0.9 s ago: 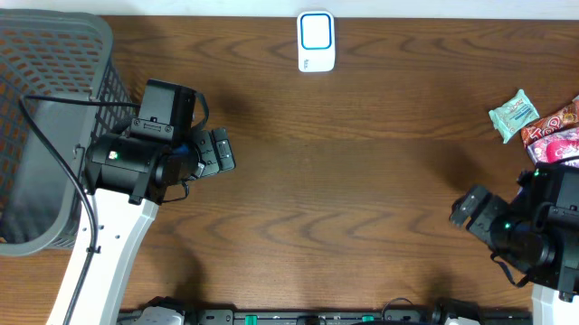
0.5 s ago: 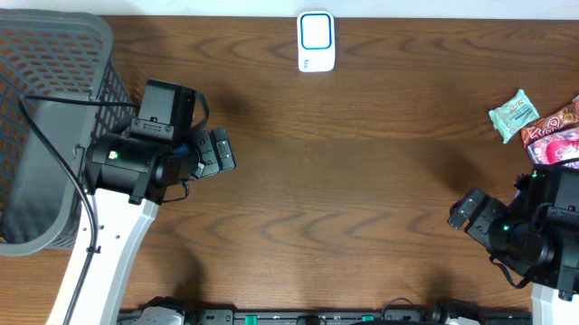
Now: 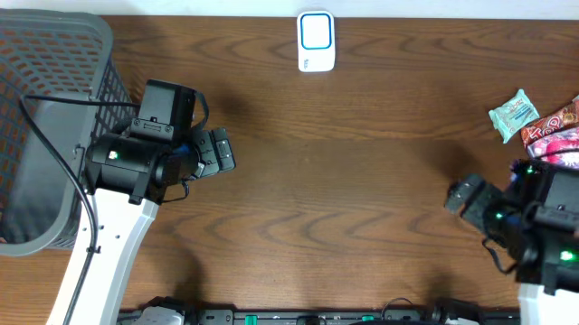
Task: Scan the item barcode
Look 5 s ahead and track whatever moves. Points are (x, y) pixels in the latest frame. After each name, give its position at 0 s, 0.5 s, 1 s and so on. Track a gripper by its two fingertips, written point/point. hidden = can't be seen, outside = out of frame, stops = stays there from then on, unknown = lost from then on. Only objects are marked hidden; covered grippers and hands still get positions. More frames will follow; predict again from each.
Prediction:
left gripper: (156, 159)/(223, 147) (156, 159)/(223, 147) (156, 159)/(223, 147) (156, 159)/(223, 147) (156, 159)/(223, 147) (156, 159)/(223, 147) (156, 159)/(223, 147) (155, 160)/(223, 148) (152, 166)/(221, 154) (150, 177)/(218, 168) (156, 179)/(217, 176)
right gripper: (450, 189)/(514, 166) (408, 181)/(460, 172) (404, 187)/(456, 173) (406, 187)/(460, 175) (409, 186)/(463, 177) stops

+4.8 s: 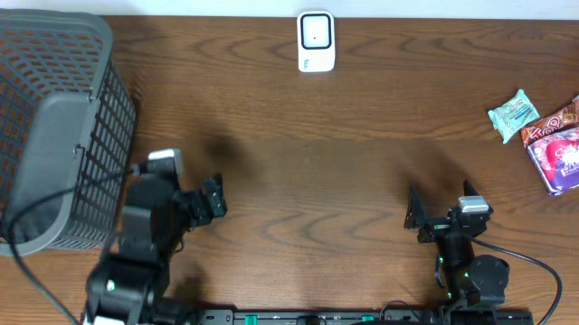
left gripper: (156, 179)/(218, 175) (156, 179)/(215, 178) (156, 179)/(211, 181) (157, 180)/(208, 183) stops

